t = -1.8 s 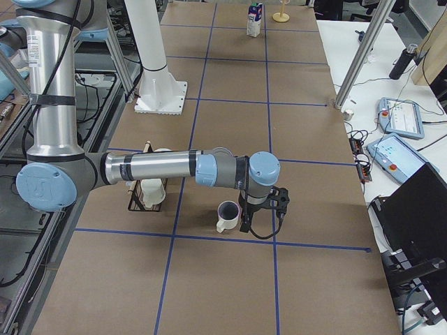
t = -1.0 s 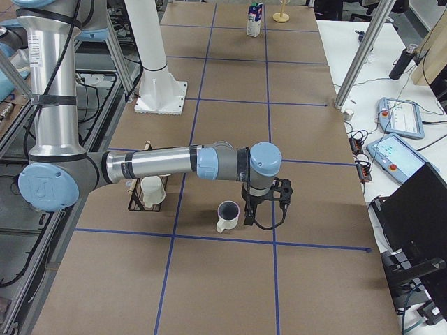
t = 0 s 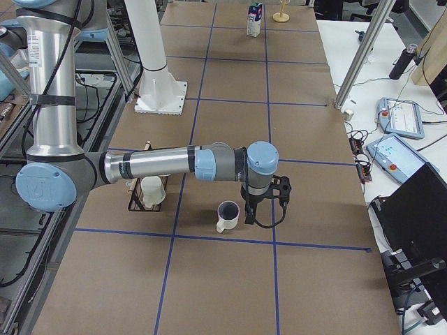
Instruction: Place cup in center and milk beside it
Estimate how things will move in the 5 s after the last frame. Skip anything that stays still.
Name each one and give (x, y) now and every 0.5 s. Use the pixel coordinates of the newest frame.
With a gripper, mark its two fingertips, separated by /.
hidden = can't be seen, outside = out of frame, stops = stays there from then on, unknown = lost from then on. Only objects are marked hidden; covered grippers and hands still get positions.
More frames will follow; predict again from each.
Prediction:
white mug with dark interior: (228, 216) (228, 216) (228, 216) (228, 216) (228, 216) (229, 211) (241, 189) (258, 155) (262, 126) (265, 104) (264, 103)
robot's right gripper: (250, 195)/(248, 219) (245, 199)/(247, 221) (240, 208)/(243, 230) (234, 207)/(237, 229) (227, 210)/(229, 231) (228, 217)/(228, 224) (237, 199)/(237, 200) (265, 155)/(265, 156) (269, 118)/(269, 119) (265, 103)/(265, 103) (266, 98)/(266, 99)

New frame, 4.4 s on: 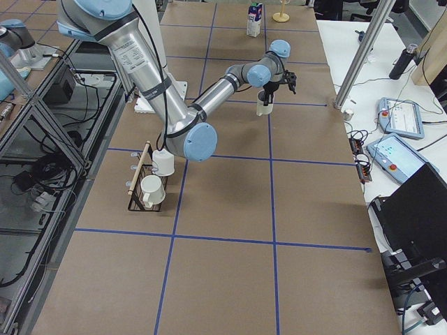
robot's left gripper: outside outside outside outside outside outside outside/(255, 1) outside/(257, 1) outside/(258, 4) (261, 3)/(256, 8) (262, 3)/(257, 8)
robot's right gripper: (265, 105)/(265, 106) (267, 99)/(267, 100) (264, 99)/(264, 100) (264, 100)/(264, 102) (269, 89)/(268, 100) (274, 85)/(271, 98) (273, 90)/(270, 104) (271, 92)/(268, 106) stops

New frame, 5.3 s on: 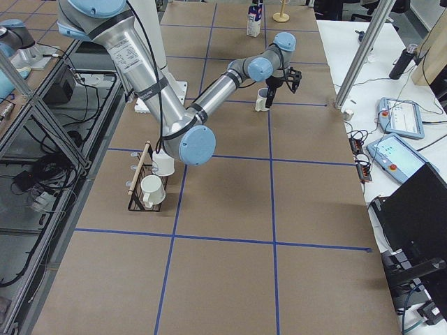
blue and white milk carton: (254, 20) (254, 20) (254, 20) (257, 17) (260, 18) (266, 31) (266, 49) (262, 69) (262, 78) stops
robot's left gripper: (261, 3)/(256, 8) (260, 5)/(255, 11) (259, 7)/(254, 12) (258, 8)/(255, 11) (265, 0)/(262, 4) (272, 8)/(273, 10) (269, 39)/(270, 43) (264, 55)/(266, 59) (264, 65)/(265, 69) (263, 63)/(266, 69) (268, 49)/(271, 56)
robot's right gripper: (270, 94)/(267, 107) (271, 93)/(267, 107) (270, 94)/(267, 108) (270, 94)/(267, 108) (269, 95)/(266, 109) (268, 99)/(265, 113) (269, 111)/(268, 126) (268, 125)/(270, 141) stops

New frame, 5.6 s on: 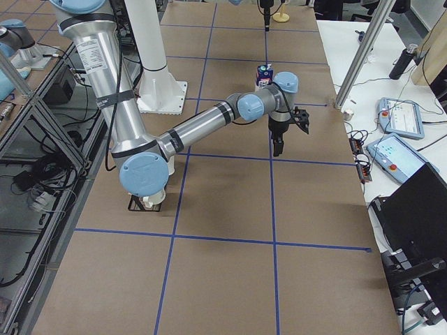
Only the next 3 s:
robot's left gripper: (268, 24)/(268, 31) (262, 6)/(260, 13) (258, 4)/(257, 11) outside outside stops
robot's right gripper: (273, 139)/(276, 155) (269, 164)/(271, 182) (263, 185)/(264, 206) (257, 195)/(256, 218) (257, 199)/(255, 222) stops

